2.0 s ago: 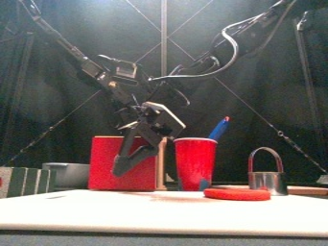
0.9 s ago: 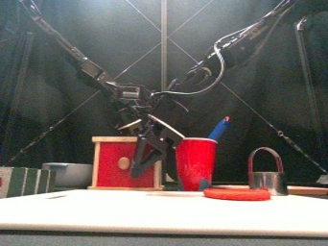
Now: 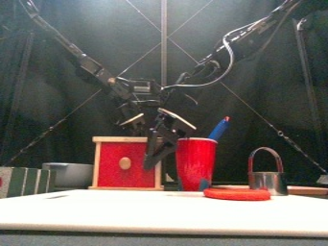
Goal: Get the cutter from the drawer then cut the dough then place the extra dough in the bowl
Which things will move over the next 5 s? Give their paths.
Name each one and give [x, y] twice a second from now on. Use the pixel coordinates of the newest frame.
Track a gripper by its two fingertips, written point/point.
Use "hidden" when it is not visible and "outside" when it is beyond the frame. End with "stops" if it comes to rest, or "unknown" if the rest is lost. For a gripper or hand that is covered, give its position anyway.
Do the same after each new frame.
round metal cutter with handle: [267, 174] [267, 174] [267, 174] [267, 174] [267, 174] [267, 174] [266, 170] [261, 150] [251, 142] [238, 150] [236, 160]
robot's left gripper: [141, 145]/[144, 146] [146, 120]/[151, 120] [169, 94]/[174, 92] [172, 74]/[176, 68] [168, 74]/[173, 67] [165, 77]/[170, 70] [164, 90]/[169, 83] [163, 95]/[168, 88] [162, 98]/[167, 92] [160, 101]/[165, 94] [159, 102]/[164, 96]
robot's right gripper: [149, 160]/[149, 159] [165, 122]/[165, 122] [219, 109]/[218, 109] [247, 110]/[245, 110] [258, 105]/[245, 112] [271, 132]/[253, 135] [268, 148]/[254, 148] [260, 125]/[255, 127] [248, 112]/[244, 114] [242, 122]/[239, 123] [234, 129]/[231, 129]

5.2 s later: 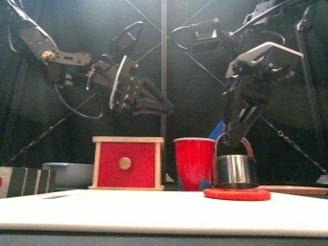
robot's left gripper: [159, 103]/[164, 96] [158, 103]/[163, 97] [158, 104]/[163, 98] [158, 108]/[163, 102] [158, 108]/[163, 103] [159, 105]/[164, 99] [169, 115]/[176, 103] [179, 120]/[189, 107] [185, 124]/[196, 112] [193, 130]/[205, 120] [196, 140]/[207, 134]
robot's right gripper: [234, 131]/[231, 131] [236, 135]/[233, 135] [242, 132]/[230, 134] [240, 85]/[228, 101] [261, 93]/[240, 108] [267, 106]/[250, 118] [262, 123]/[246, 131] [259, 123]/[243, 131] [255, 121]/[239, 129] [252, 125]/[237, 132] [257, 132]/[238, 138]

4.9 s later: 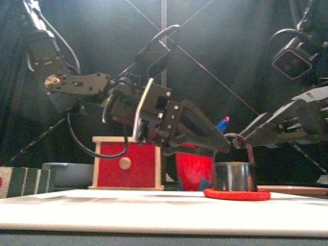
robot's left gripper: [195, 138]/[207, 131] [200, 139]/[211, 134] [199, 144]/[210, 139] [199, 147]/[210, 143] [200, 148]/[210, 144] [200, 149]/[209, 145] [201, 150]/[207, 148] [200, 156]/[206, 155] [195, 178]/[202, 178] [191, 180]/[196, 179] [197, 176]/[201, 175]
robot's right gripper: [257, 132]/[238, 138] [259, 146]/[239, 150] [246, 146]/[233, 150] [242, 144]/[232, 148] [241, 143]/[232, 147] [241, 144]/[232, 147] [250, 153]/[241, 156] [249, 155]/[244, 157] [259, 162]/[254, 164] [260, 173]/[255, 174] [271, 172]/[264, 174]

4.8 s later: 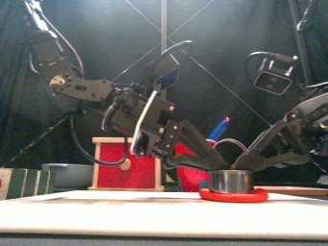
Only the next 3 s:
round metal cutter with handle: [231, 171] [245, 164] [247, 166] stops
flat red dough disc: [234, 195] [252, 192] [252, 194] [251, 196] stops
robot's left gripper: [192, 182]/[196, 181] [202, 158]/[206, 155] [202, 149]/[210, 144] [201, 108]/[208, 95] [176, 129]/[182, 120] [185, 151]/[190, 148] [191, 162]/[196, 161]
robot's right gripper: [268, 180]/[262, 181] [272, 156]/[266, 158] [270, 154]/[262, 158] [265, 153]/[254, 158] [256, 143]/[239, 154] [258, 126]/[240, 142] [259, 121]/[239, 138]

